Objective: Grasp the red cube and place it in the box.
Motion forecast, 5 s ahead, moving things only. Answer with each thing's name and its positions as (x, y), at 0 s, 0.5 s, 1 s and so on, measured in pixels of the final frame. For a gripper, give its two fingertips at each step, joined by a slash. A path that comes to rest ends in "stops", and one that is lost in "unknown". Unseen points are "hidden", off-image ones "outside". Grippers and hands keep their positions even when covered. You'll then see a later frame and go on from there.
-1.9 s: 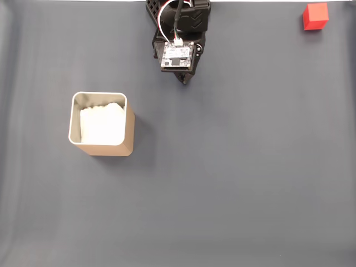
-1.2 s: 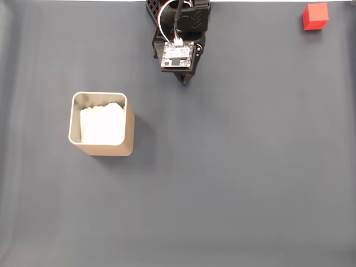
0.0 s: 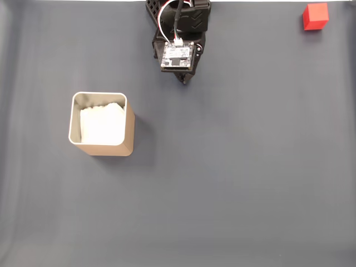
black robot gripper: (184, 83)/(186, 83) (184, 83)/(186, 83) (184, 83)/(186, 83) (182, 83)/(184, 83) (178, 94)/(182, 95) (205, 94)/(210, 93) (234, 62)/(240, 59) (264, 29)/(270, 26) (267, 16)/(273, 11) (273, 4)/(279, 0) (289, 5)/(297, 0)

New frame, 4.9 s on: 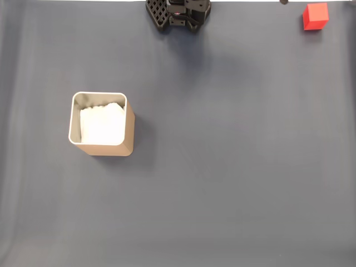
black robot gripper: (284, 3)/(291, 0) (309, 13)/(319, 0) (319, 7)/(326, 0) (325, 2)/(330, 0) (315, 11)/(320, 0) (303, 19)/(310, 0) (294, 24)/(303, 0) (285, 28)/(294, 0) (281, 35)/(290, 1) (281, 42)/(290, 2) (282, 45)/(291, 3)

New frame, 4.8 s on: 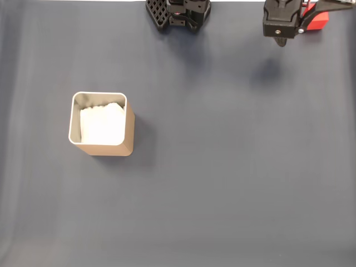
red cube: (315, 16) (315, 16) (315, 16) (315, 16) (315, 16) hidden hidden hidden (315, 16) (316, 20) (316, 25)
black robot gripper: (281, 46)/(290, 3) (283, 44)/(293, 3) (286, 42)/(297, 2) (290, 41)/(300, 2) (288, 37)/(298, 0) (301, 43)/(309, 4) (306, 43)/(314, 6) (306, 39)/(314, 6) (306, 34)/(314, 6) (306, 35)/(314, 10) (305, 38)/(313, 16)

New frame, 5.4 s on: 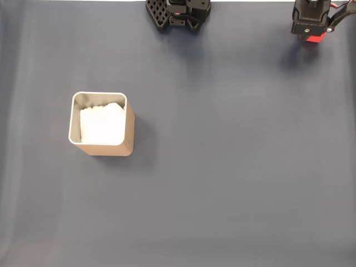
red cube: (316, 29) (320, 35) (309, 59) (259, 90) (203, 110) (153, 114) (102, 118) (86, 110) (85, 107) (91, 113) (98, 123)
black robot gripper: (304, 40)/(313, 20) (304, 46)/(315, 27) (291, 68)/(306, 51) (240, 94)/(260, 80) (186, 110)/(211, 103) (140, 110)/(167, 114) (94, 110)/(123, 125) (80, 99)/(107, 118) (79, 95)/(106, 115) (79, 95)/(115, 117) (79, 95)/(126, 119)

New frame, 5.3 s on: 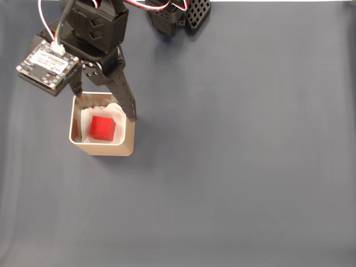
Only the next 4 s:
black robot gripper: (78, 95)/(133, 121) (103, 102)/(131, 115) (134, 105)/(140, 106) (176, 91)/(180, 92) (173, 83)/(177, 85) (176, 83)/(180, 84) (179, 83)/(182, 84) stops

